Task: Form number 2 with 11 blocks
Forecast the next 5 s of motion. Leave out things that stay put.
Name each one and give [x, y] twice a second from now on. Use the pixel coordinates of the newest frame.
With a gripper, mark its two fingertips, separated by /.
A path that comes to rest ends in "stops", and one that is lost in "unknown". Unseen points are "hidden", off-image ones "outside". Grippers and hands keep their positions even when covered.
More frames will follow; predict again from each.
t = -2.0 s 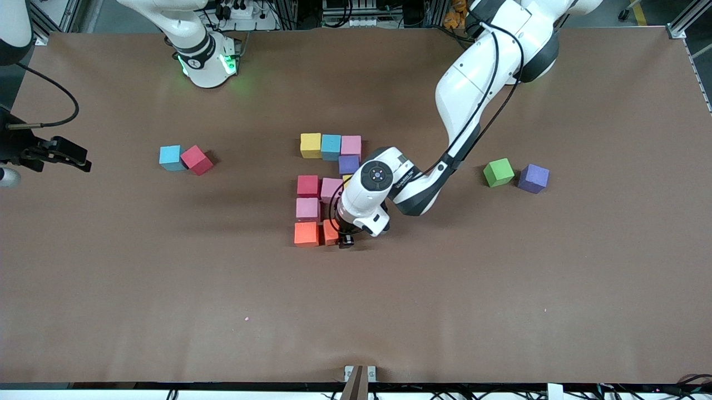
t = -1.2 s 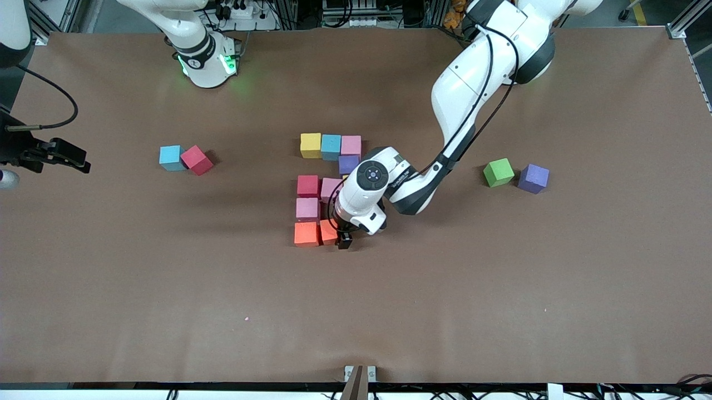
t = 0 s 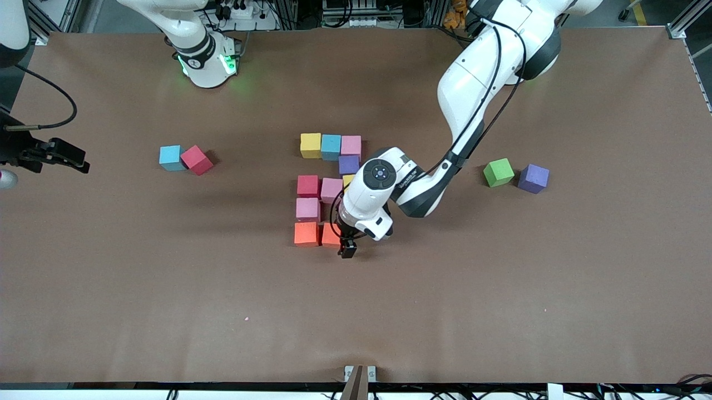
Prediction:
robot's left gripper: [340, 253]/[336, 225] [337, 251]/[333, 222] [338, 234]/[336, 204] [370, 234]/[367, 204] [412, 222]/[410, 191] [455, 209]/[458, 178] [476, 196]/[481, 168] [503, 197]/[500, 168] [506, 190]/[496, 163] [504, 182]/[492, 157] [511, 184]/[494, 161]
robot's right gripper: [43, 169]/[86, 169] [43, 169]/[86, 169] [43, 169]/[86, 169] [43, 169]/[86, 169] [42, 169]/[86, 169] [44, 169]/[88, 169] [45, 169]/[89, 169] [58, 174]/[99, 173] [60, 181]/[100, 180] [35, 174]/[80, 175] [30, 173]/[75, 174]

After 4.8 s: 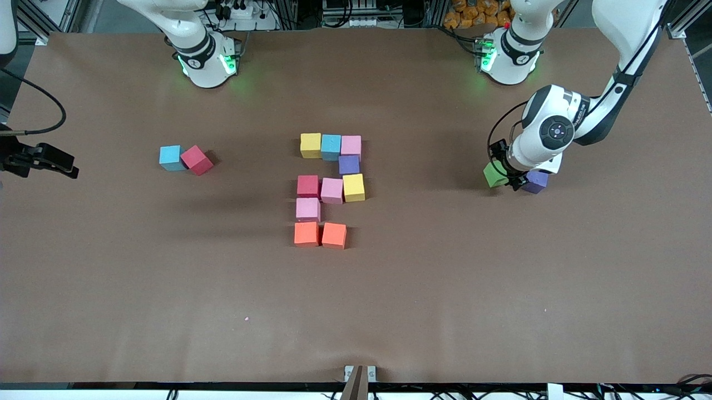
green block: [498, 172] [498, 172] [498, 172] [498, 175] [487, 182] [464, 198] [432, 215] [409, 227] [399, 234] [389, 240] [376, 240]
robot's left gripper: [508, 183]/[493, 159] [512, 184]/[495, 161] [512, 184]/[496, 161] [508, 181]/[497, 166] [506, 188]/[497, 174] [471, 203]/[467, 187] [435, 224]/[433, 207] [416, 236]/[414, 219] [405, 243]/[404, 226] [394, 243]/[394, 226] [380, 249]/[382, 233]

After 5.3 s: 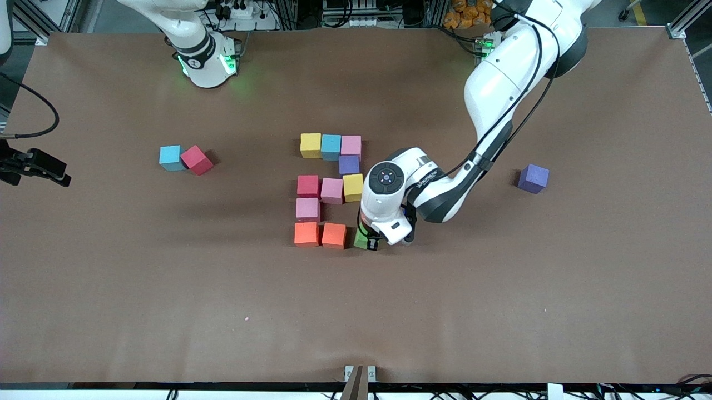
robot's left gripper: [371, 245]/[373, 229] [373, 245]/[371, 229] [371, 247]/[369, 231] [365, 247]/[363, 231] [362, 246]/[360, 230] [362, 247]/[359, 231] [363, 252]/[358, 227] [355, 251]/[351, 224] [347, 247]/[345, 220] [350, 250]/[347, 223] [384, 265]/[377, 234]

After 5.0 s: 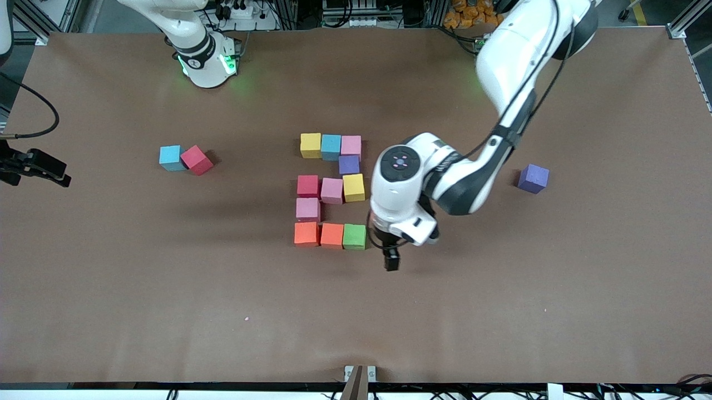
robot's left gripper: [389, 266]/[382, 235] [455, 276]/[445, 240] [520, 268]/[512, 228] [557, 252]/[559, 212] [531, 211]/[539, 174] [532, 195]/[556, 165] [542, 195]/[576, 173] [549, 182]/[591, 174] [569, 178]/[612, 176] [571, 176]/[617, 179] [571, 175]/[618, 179]

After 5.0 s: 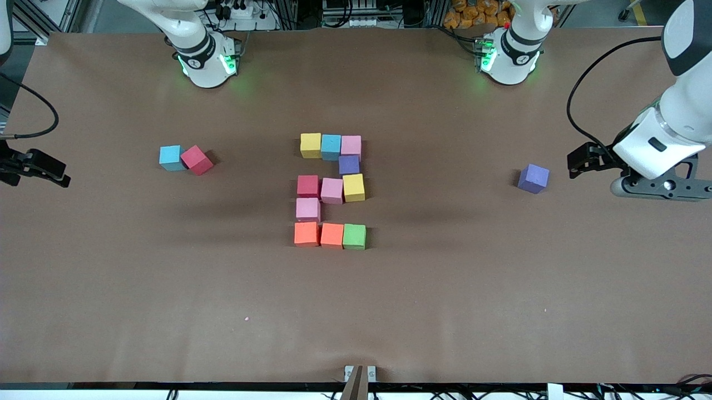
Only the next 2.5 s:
robot's left gripper: [573, 175]/[620, 178] [587, 172]/[637, 173] [591, 172]/[640, 172] [586, 171]/[633, 172] stops

